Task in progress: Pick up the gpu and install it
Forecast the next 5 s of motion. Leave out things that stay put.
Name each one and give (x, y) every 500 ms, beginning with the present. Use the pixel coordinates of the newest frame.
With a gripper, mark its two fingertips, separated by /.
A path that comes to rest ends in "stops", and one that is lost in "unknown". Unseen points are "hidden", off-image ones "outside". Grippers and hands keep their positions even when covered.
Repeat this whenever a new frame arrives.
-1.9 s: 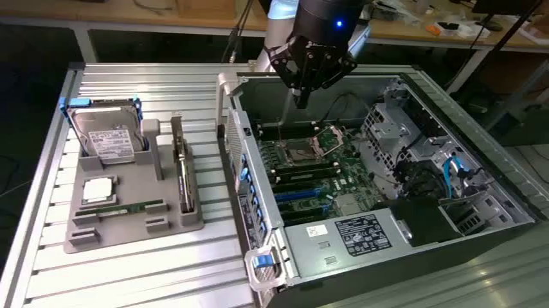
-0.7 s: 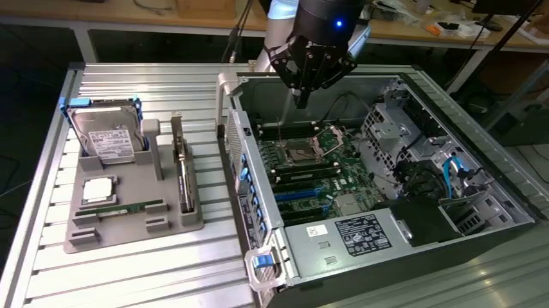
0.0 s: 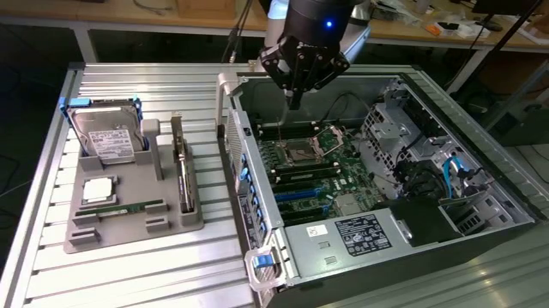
black two-finger gripper: (291, 109)/(296, 110) (283, 110)/(288, 111) (273, 111)/(278, 111) (261, 111)/(266, 112) (250, 112)/(255, 113) (237, 113)/(243, 114) (228, 114)/(234, 115) (224, 115)/(230, 115) (216, 115)/(222, 116) (208, 116)/(214, 116) (199, 117)/(205, 117)

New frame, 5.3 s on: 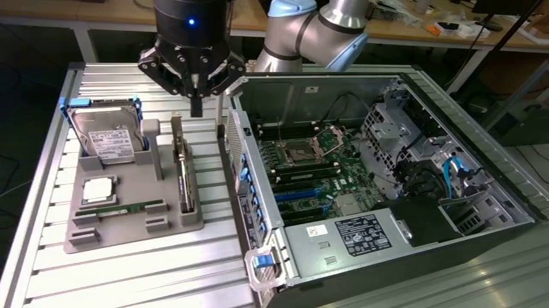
black two-finger gripper: (194, 117)/(200, 117) (183, 118)/(189, 118) (174, 118)/(180, 118) (166, 119)/(172, 119) (162, 119)/(176, 119) (159, 119)/(179, 119) (156, 119)/(182, 118) (153, 119)/(186, 118) (148, 118)/(190, 117) stops

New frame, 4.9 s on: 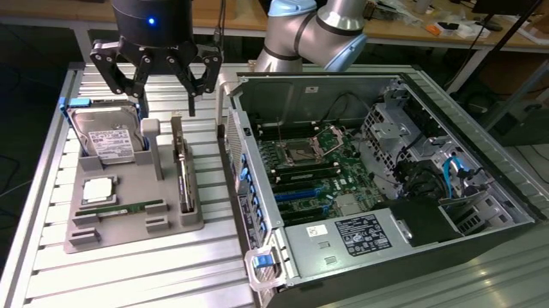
black two-finger gripper: (146, 118)/(191, 116) (145, 118)/(191, 116) (145, 119)/(191, 116) (146, 122)/(191, 119) (146, 126)/(191, 123) (147, 131)/(192, 127) (148, 135)/(192, 132) (149, 139)/(193, 136) (151, 144)/(193, 140) (151, 148)/(193, 144) (152, 152)/(193, 148)

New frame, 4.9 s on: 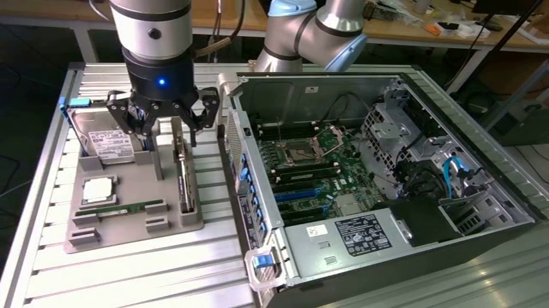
black two-finger gripper: (152, 151)/(193, 147) (153, 155)/(193, 151) (154, 158)/(193, 154) (154, 162)/(194, 158) (155, 165)/(194, 161) (156, 169)/(194, 165) (156, 172)/(194, 167) (157, 174)/(194, 170) (158, 177)/(195, 172) stops

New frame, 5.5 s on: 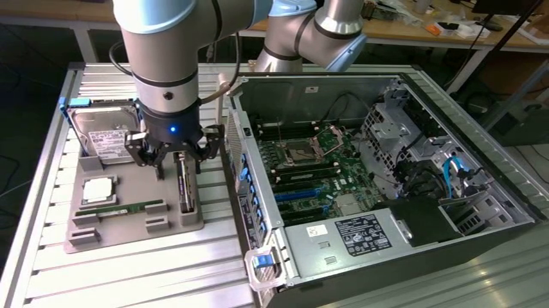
black two-finger gripper: (161, 178)/(198, 174) (163, 178)/(196, 174) (165, 178)/(195, 175) (167, 178)/(193, 175) (173, 178)/(190, 176) (176, 178)/(189, 176) stops

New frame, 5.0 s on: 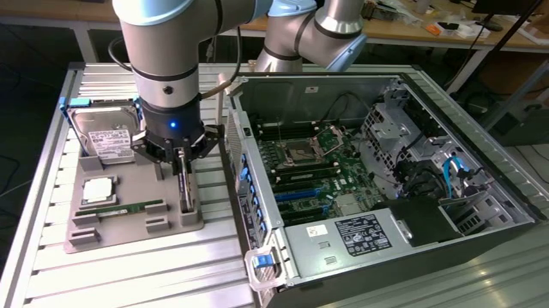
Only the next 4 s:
graphics card: (184, 169) (183, 168) (183, 166) (183, 163) (182, 160) (181, 157) (180, 154) (179, 151) (179, 148)
black two-finger gripper: (176, 175)/(189, 173) (175, 173)/(189, 171) (175, 171)/(189, 169) (175, 169)/(189, 167) (174, 165)/(188, 163) (173, 161)/(188, 159) (172, 157)/(187, 156) (171, 154)/(186, 152) (170, 150)/(186, 149)

